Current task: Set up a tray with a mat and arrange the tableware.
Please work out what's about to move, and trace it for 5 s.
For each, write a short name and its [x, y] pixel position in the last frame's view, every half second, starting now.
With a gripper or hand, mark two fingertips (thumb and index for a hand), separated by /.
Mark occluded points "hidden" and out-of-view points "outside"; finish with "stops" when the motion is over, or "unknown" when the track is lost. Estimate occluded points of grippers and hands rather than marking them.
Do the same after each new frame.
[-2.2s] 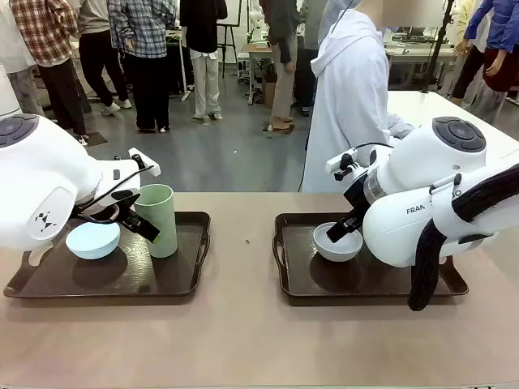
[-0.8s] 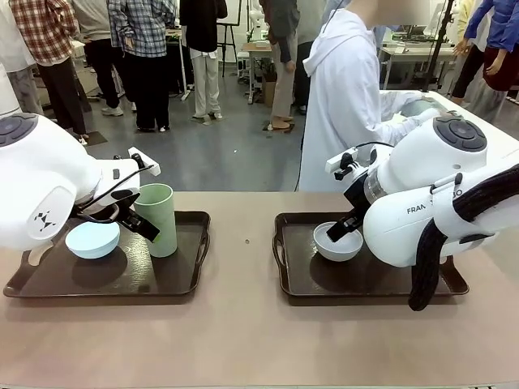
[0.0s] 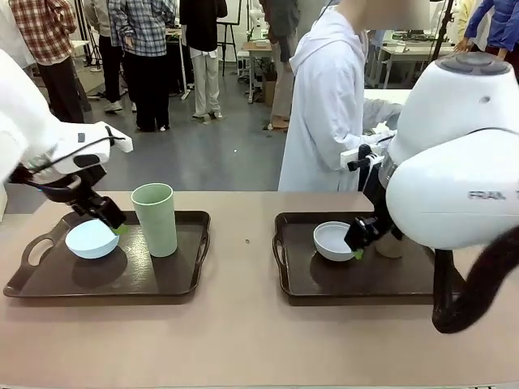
teal cloth mat: hidden [420, 123] [403, 128] [359, 135] [300, 139] [234, 136] [191, 139] [156, 154] [141, 172] [134, 178] [132, 177]
hand on the left: outside [417, 116]/[423, 116] [405, 119]/[410, 120] [353, 125]/[354, 128] [275, 128]/[272, 135] [220, 124]/[217, 129] [181, 126]/[178, 129] [146, 139]/[143, 142] [123, 161]/[116, 164] [110, 168]/[102, 172] [107, 167]/[99, 171]
hand on the right: outside [418, 131]/[419, 135] [397, 131]/[397, 135] [360, 130]/[362, 136] [321, 126]/[325, 134] [261, 126]/[258, 133] [215, 132]/[212, 140] [180, 150]/[178, 158] [170, 165]/[172, 172] stops
robot's left gripper: [116, 232]/[84, 214] [80, 253]/[45, 234] [85, 239]/[58, 226] [3, 193]/[17, 214] outside outside stops
robot's right gripper: [397, 239]/[358, 256] [436, 275]/[389, 295] [433, 267]/[388, 281] outside/[493, 252] outside outside outside stops

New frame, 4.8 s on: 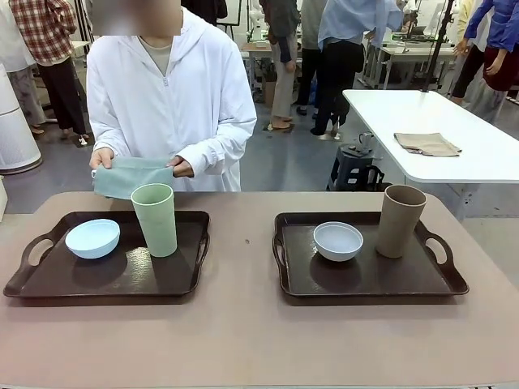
teal cloth mat: [133, 177] [131, 177] [128, 176] [129, 171] [118, 164] [126, 160] [139, 158] [141, 160] [142, 162] [145, 161] [146, 159]
hand on the left: [108, 168]/[100, 172] [106, 166]/[98, 170] [103, 164]/[95, 168] [106, 154]/[98, 159] [114, 136]/[105, 139] [126, 127]/[117, 131] [139, 122]/[131, 126] [143, 125]/[134, 129] [143, 130]/[135, 133] [127, 137]/[128, 138] [109, 143]/[115, 143]
hand on the right: [166, 165]/[170, 172] [166, 166]/[168, 174] [164, 168]/[166, 174] [166, 167]/[169, 174] [156, 146]/[151, 156] [149, 134]/[142, 145] [144, 125]/[135, 137] [147, 127]/[137, 142] [151, 129]/[141, 146] [161, 133]/[155, 145] [177, 138]/[175, 145]
robot's left gripper: outside outside outside outside outside outside [12, 159]/outside [9, 158]/outside [31, 166]/outside [41, 190]/outside [53, 195]/[9, 190]
robot's right gripper: outside outside outside outside outside [439, 195]/[417, 176] [360, 227]/[344, 220] [362, 226]/[346, 220] [313, 218]/[298, 229] [261, 205]/[249, 220] [224, 212]/[211, 226]

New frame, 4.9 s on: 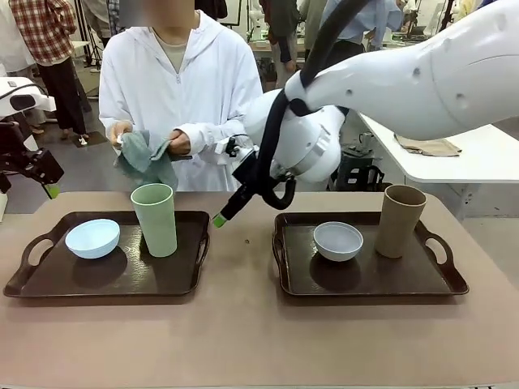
teal cloth mat: [147, 160] [144, 159] [139, 148] [146, 158] [152, 160] [154, 158] [154, 159] [153, 163] [151, 161] [156, 131] [153, 141]
hand on the left: [115, 143]/[123, 143] [84, 139]/[79, 145] [71, 101]/[76, 108] [129, 90]/[129, 96] [139, 101]/[138, 106] [144, 103]/[141, 108] [146, 111]/[141, 116] [143, 117]/[138, 122] [142, 113]/[137, 118] [135, 64]/[130, 75] [123, 84]/[120, 93]
hand on the right: [170, 136]/[166, 144] [207, 143]/[208, 150] [209, 162]/[210, 169] [168, 130]/[165, 139] [144, 105]/[143, 110] [150, 103]/[143, 110] [154, 107]/[147, 115] [159, 118]/[154, 124] [161, 118]/[150, 122] [141, 75]/[123, 83] [148, 97]/[147, 105]
robot's left gripper: [52, 195]/[8, 190] [53, 197]/[10, 193] [54, 197]/[10, 193] [59, 209]/[18, 208] [68, 212]/[29, 215] [83, 214]/[46, 217] [89, 222]/[54, 224] [83, 229]/[48, 230] [81, 233]/[44, 233] [84, 235]/[48, 235] [84, 232]/[57, 232]
robot's right gripper: [231, 209]/[218, 223] [207, 215]/[195, 231] [206, 215]/[194, 230] [200, 213]/[191, 232] [190, 210]/[185, 233] [193, 209]/[187, 232] [187, 215]/[180, 237] [177, 216]/[170, 238] [167, 216]/[161, 237] [156, 217]/[150, 238] [154, 219]/[149, 238]

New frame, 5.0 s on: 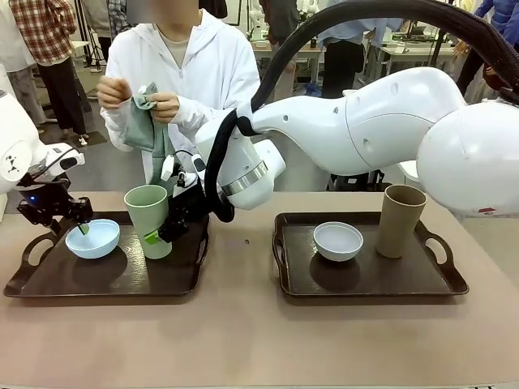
light blue bowl: [92, 238] [91, 237] [85, 238] [59, 219] [24, 189] stops
green cup: [150, 221] [150, 221] [151, 212] [146, 183] [139, 152] [140, 156] [138, 153] stops
teal cloth mat: [153, 141] [144, 140] [146, 138] [148, 131] [147, 123] [139, 143] [123, 194] [111, 242] [103, 266] stops
hand on the left: [123, 84]/[120, 93] [129, 100]/[123, 108] [117, 101]/[111, 107] [89, 83]/[89, 91] [55, 59]/[67, 74] [37, 96]/[49, 111] [14, 181]/[18, 192] [6, 252]/[0, 263] [23, 228]/[15, 237] [71, 209]/[62, 211] outside
hand on the right: [148, 97]/[147, 105] [149, 99]/[139, 109] [170, 99]/[164, 108] [193, 86]/[190, 95] [205, 70]/[199, 78] [205, 102]/[200, 112] [200, 181]/[193, 194] [192, 249]/[190, 265] [208, 228]/[225, 247] [209, 206]/[215, 213] outside
robot's left gripper: [84, 232]/[57, 232] [77, 238]/[68, 238] [72, 235]/[70, 235] [37, 225]/[35, 225] outside outside stops
robot's right gripper: [154, 219]/[149, 238] [149, 228]/[148, 232] [154, 221]/[150, 236] [155, 175]/[145, 192] [150, 158]/[137, 176] stops

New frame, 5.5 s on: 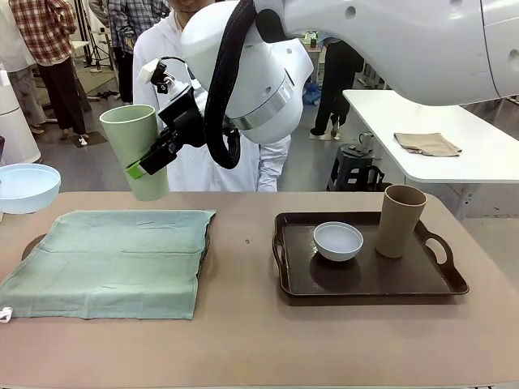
light blue bowl: [23, 189] [49, 208] [69, 221] [76, 228] [85, 233] [93, 235] [95, 237] [94, 239] stops
green cup: [136, 152] [142, 177] [148, 198] [152, 208] [155, 214] [158, 219] [160, 223] [163, 223] stops
hand on the left: outside outside outside [157, 180]/[151, 192] outside outside outside outside outside outside [423, 129]/[427, 130]
hand on the right: outside outside outside outside outside [292, 192]/[294, 199] outside outside outside outside [451, 148]/[461, 151]
robot's left gripper: outside [23, 205]/[21, 205] [50, 226]/[48, 226] [52, 227]/[51, 227] [65, 233]/[63, 233] [73, 237]/[72, 237] [77, 240]/[71, 240] [87, 241]/[58, 242] [86, 240]/[54, 241] [83, 231]/[48, 227] [90, 222]/[55, 209]
robot's right gripper: [148, 155]/[134, 173] [150, 178]/[139, 196] [155, 201]/[145, 219] [156, 204]/[146, 222] [160, 216]/[153, 233] [162, 219]/[156, 238] [163, 221]/[158, 240] [167, 219]/[161, 241] [185, 222]/[175, 242] [212, 214]/[197, 232] [276, 209]/[244, 220]

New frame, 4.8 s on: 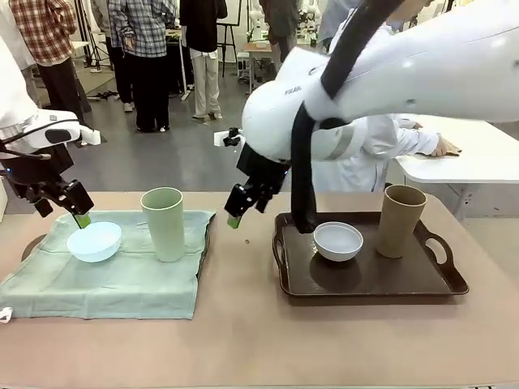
beige cloth mat: [427, 144] [427, 144] [427, 144] [424, 146] [421, 149] [398, 148] [363, 147] [338, 160] [330, 171] [339, 178] [342, 181]
hand on the left: [420, 128]/[425, 128] [425, 130]/[432, 132] [428, 133]/[439, 137] [427, 138]/[438, 142] [424, 141]/[431, 142] [404, 138]/[408, 139] [371, 136]/[373, 139] [330, 148]/[326, 155] [310, 159]/[302, 167] [317, 166]/[307, 172] [319, 171]/[310, 175]
hand on the right: [450, 148]/[461, 152] [450, 148]/[460, 150] [449, 147]/[459, 149] [436, 148]/[446, 153] [416, 147]/[421, 156] [386, 143]/[389, 153] [356, 140]/[359, 149] [350, 149]/[354, 157] [354, 159]/[360, 166] [366, 166]/[371, 172] [370, 169]/[375, 175]
robot's left gripper: [82, 226]/[48, 216] [111, 217]/[69, 207] [117, 202]/[68, 197] [119, 210]/[70, 204] [119, 210]/[70, 204] [103, 195]/[54, 194] [81, 164]/[48, 188] [21, 146]/[3, 188] outside outside outside
robot's right gripper: [254, 211]/[229, 225] [299, 199]/[258, 207] [316, 206]/[272, 214] [311, 201]/[268, 209] [311, 201]/[268, 209] [351, 189]/[305, 187] [416, 183]/[390, 149] [485, 207]/[481, 161] outside outside outside

